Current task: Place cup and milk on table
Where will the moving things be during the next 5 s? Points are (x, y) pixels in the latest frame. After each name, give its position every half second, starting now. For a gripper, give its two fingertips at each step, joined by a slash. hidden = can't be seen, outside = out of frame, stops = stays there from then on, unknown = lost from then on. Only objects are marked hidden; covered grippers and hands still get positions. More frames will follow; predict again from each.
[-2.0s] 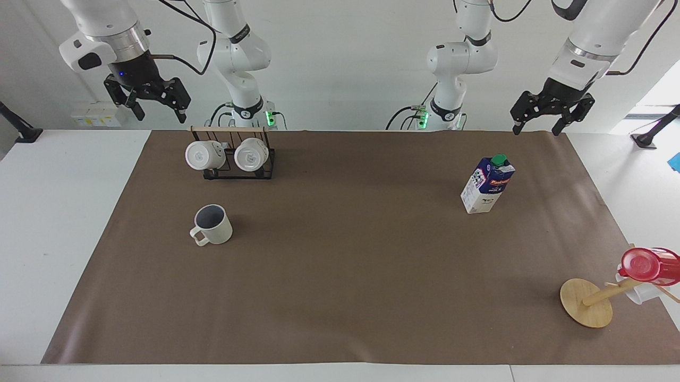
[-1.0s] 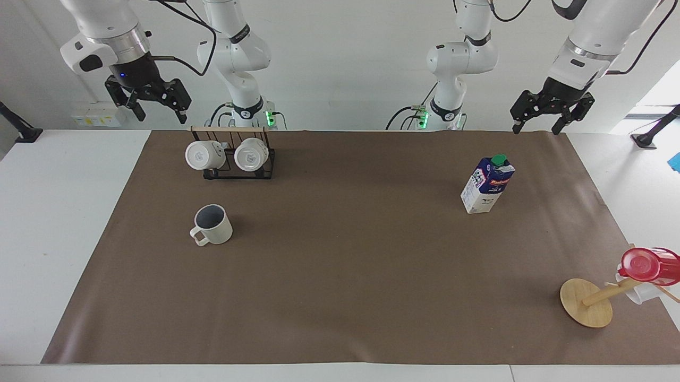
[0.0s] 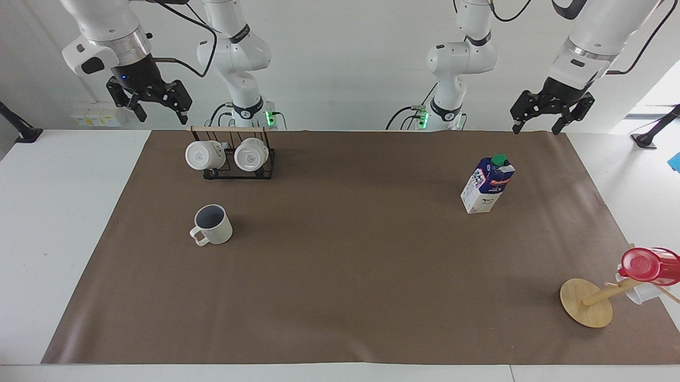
robot's right gripper: (145, 119)/(183, 122) (144, 119)/(183, 122) (145, 119)/(183, 122) (145, 120)/(183, 123) (145, 124)/(184, 127) (168, 161)/(204, 162) (190, 197)/(224, 198) (203, 214)/(235, 215) (208, 222)/(238, 223) (209, 224)/(237, 225) (220, 228)/(231, 228)

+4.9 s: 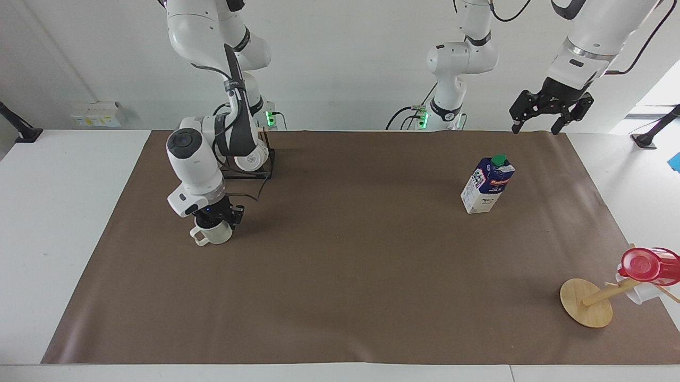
white mug with dark interior: (212, 225) (212, 230) (214, 233) (253, 225) (307, 207) (332, 210) (335, 210) (337, 214) stops
robot's left gripper: (517, 132)/(554, 132) (518, 132)/(555, 132) (517, 131)/(554, 131) (511, 130)/(546, 130) (498, 135)/(531, 135) (492, 154)/(525, 155) (489, 163)/(521, 165) (484, 172)/(515, 173) (483, 173)/(514, 174) (484, 175)/(511, 175) (486, 176)/(508, 176)
robot's right gripper: (219, 228)/(232, 228) (226, 232)/(227, 232) (245, 233)/(246, 234) (288, 221)/(289, 221) (330, 207)/(331, 208) (346, 214)/(348, 215) (350, 217)/(352, 218) (349, 219)/(351, 219) (342, 216)/(357, 222) (335, 206)/(364, 215) (302, 192)/(333, 199)

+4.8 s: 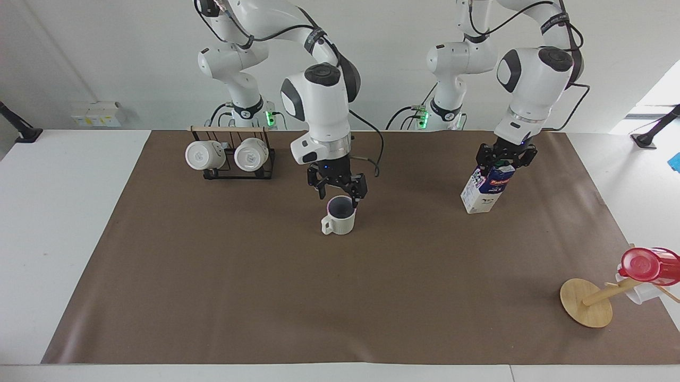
blue and white milk carton: (487, 185) (487, 185) (488, 183) (469, 180) (438, 182) (406, 192) (396, 200) stops
robot's left gripper: (485, 176)/(508, 176) (487, 176)/(506, 176) (490, 173)/(506, 173) (471, 170)/(487, 169) (440, 172)/(456, 171) (405, 180)/(421, 179) (392, 193)/(408, 192) (390, 194)/(411, 193) (386, 189)/(418, 187) (411, 174)/(445, 170) (471, 158)/(507, 157)
robot's right gripper: (314, 195)/(345, 203) (270, 188)/(303, 194) (198, 156)/(234, 161) (167, 148)/(203, 152) (152, 127)/(191, 131) (151, 120)/(190, 123) stops

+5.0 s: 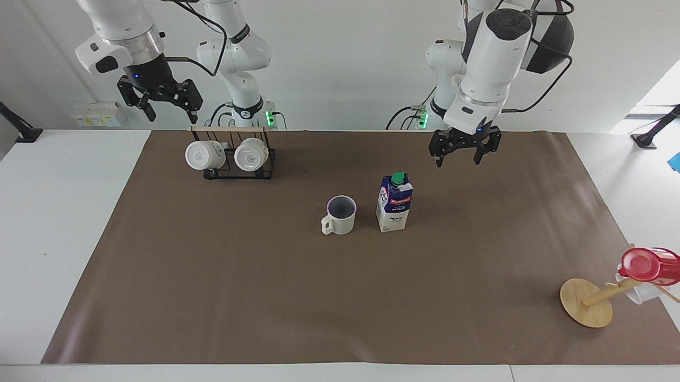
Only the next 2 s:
robot's left gripper: (468, 159)/(505, 157) (508, 154)/(546, 153) (512, 151)/(550, 150) stops

